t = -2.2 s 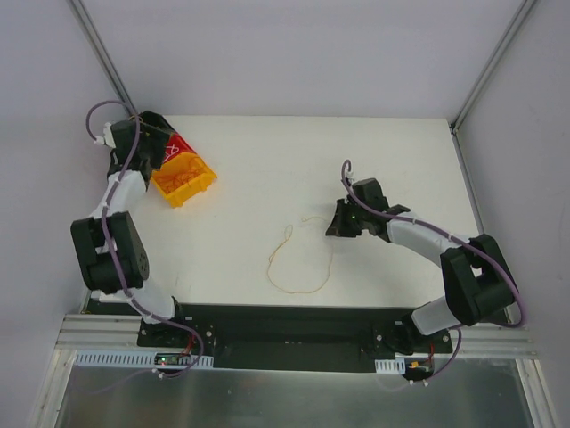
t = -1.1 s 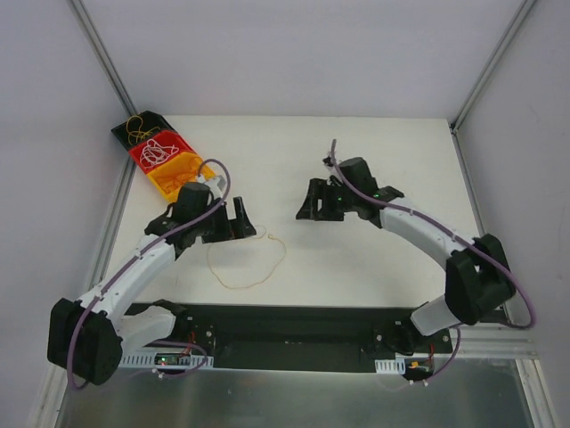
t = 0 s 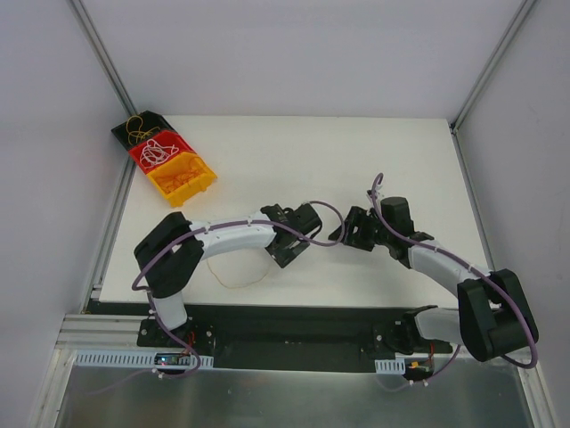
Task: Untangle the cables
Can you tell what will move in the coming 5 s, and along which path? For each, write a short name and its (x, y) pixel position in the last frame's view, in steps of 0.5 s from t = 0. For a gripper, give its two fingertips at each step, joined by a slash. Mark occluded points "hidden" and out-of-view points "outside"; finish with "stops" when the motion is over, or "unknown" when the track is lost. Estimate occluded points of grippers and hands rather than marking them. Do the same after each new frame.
thin yellow cable: (240, 264) (233, 255) (227, 247) (240, 232) (244, 226) (237, 228) (234, 227) (264, 225) (275, 227) (273, 228) (270, 232)
robot's left gripper: (255, 231)/(274, 255) (246, 221)/(265, 242) (260, 239)/(261, 240) (263, 204)/(264, 205) (286, 190)/(287, 191) (251, 201)/(251, 201) (251, 196)/(252, 196) (246, 213)/(247, 212) (232, 233)/(247, 227) (245, 235)/(265, 220) (260, 236)/(275, 218)
robot's right gripper: (330, 237)/(343, 241) (330, 236)/(342, 240) (330, 236)/(342, 240) (329, 235)/(341, 239) (317, 240)/(331, 241) (270, 225)/(283, 222) (251, 230)/(254, 230) (297, 223)/(297, 223) (303, 237)/(303, 237) (293, 238)/(293, 238) (283, 238)/(283, 238)

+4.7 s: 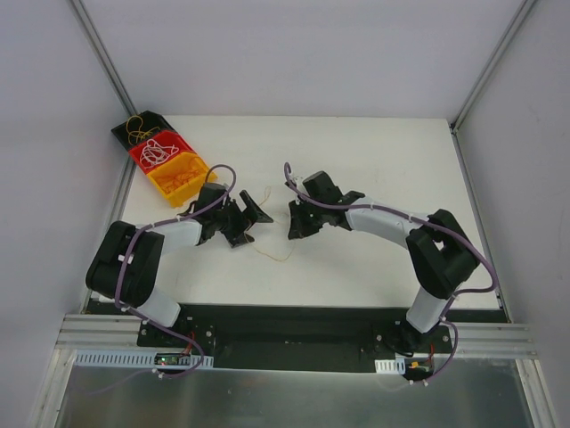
thin yellow cable: (271, 229) (269, 235) (268, 241) (276, 248) (274, 254) (274, 255) (282, 250) (283, 248) (281, 252) (278, 254) (275, 246)
robot's left gripper: (254, 237)/(272, 219) (263, 236)/(279, 217) (273, 230)/(273, 229) (286, 239)/(287, 239) (286, 245)/(286, 246) (286, 248)/(286, 248) (277, 232)/(284, 243) (273, 221)/(280, 229) (282, 221)/(286, 227) (285, 230)/(285, 230) (278, 208)/(279, 209)
robot's right gripper: (290, 237)/(290, 237) (278, 241)/(278, 241) (280, 248)/(292, 241) (282, 226)/(293, 213) (283, 230)/(284, 225) (283, 237)/(285, 232) (285, 236)/(285, 236) (285, 236)/(285, 236) (285, 238)/(285, 238) (284, 238)/(284, 238) (276, 229)/(284, 223)

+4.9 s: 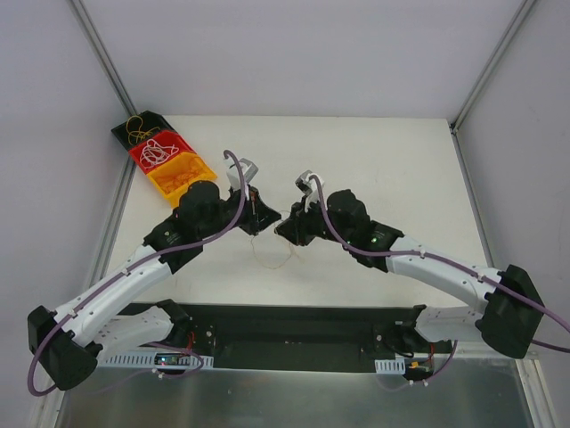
thin yellow cable: (275, 247) (275, 236) (264, 229) (264, 239) hidden (273, 232) (290, 238) (287, 244) hidden hidden hidden
robot's left gripper: (279, 212)/(280, 213) (275, 208)/(276, 209) (261, 202)/(262, 202) (259, 208)/(260, 208) (264, 216)/(265, 216) (271, 220)/(272, 220) (256, 212)/(278, 215) (278, 213)/(284, 215) (230, 158)/(231, 158) (155, 95)/(156, 95) (128, 95)/(129, 95)
robot's right gripper: (276, 229)/(279, 226) (294, 229)/(314, 211) (256, 233)/(281, 215) (248, 229)/(275, 210) (261, 235)/(282, 211) (270, 232)/(270, 232) (273, 229)/(273, 229) (268, 235)/(268, 235) (292, 217)/(314, 208) (306, 237)/(328, 230) (308, 231)/(328, 228)

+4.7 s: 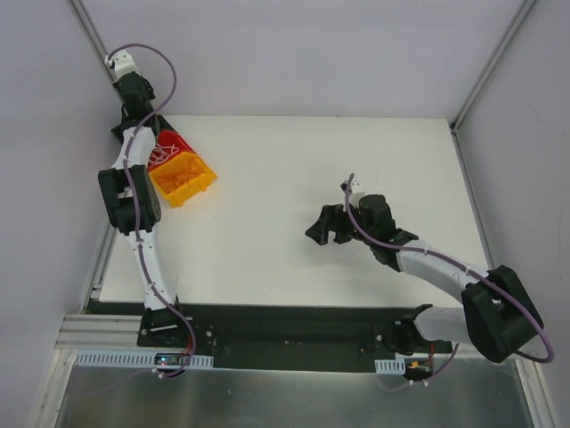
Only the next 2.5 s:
robot's left gripper: (134, 85)/(135, 85) (122, 112)/(122, 111) (133, 134)/(137, 130) (121, 123)/(139, 110) (118, 111)/(143, 92) (252, 179)/(282, 189)
robot's right gripper: (307, 232)/(328, 227) (308, 231)/(327, 227) (308, 229)/(327, 226) (307, 229)/(325, 227) (314, 231)/(334, 229) (371, 226)/(400, 227)

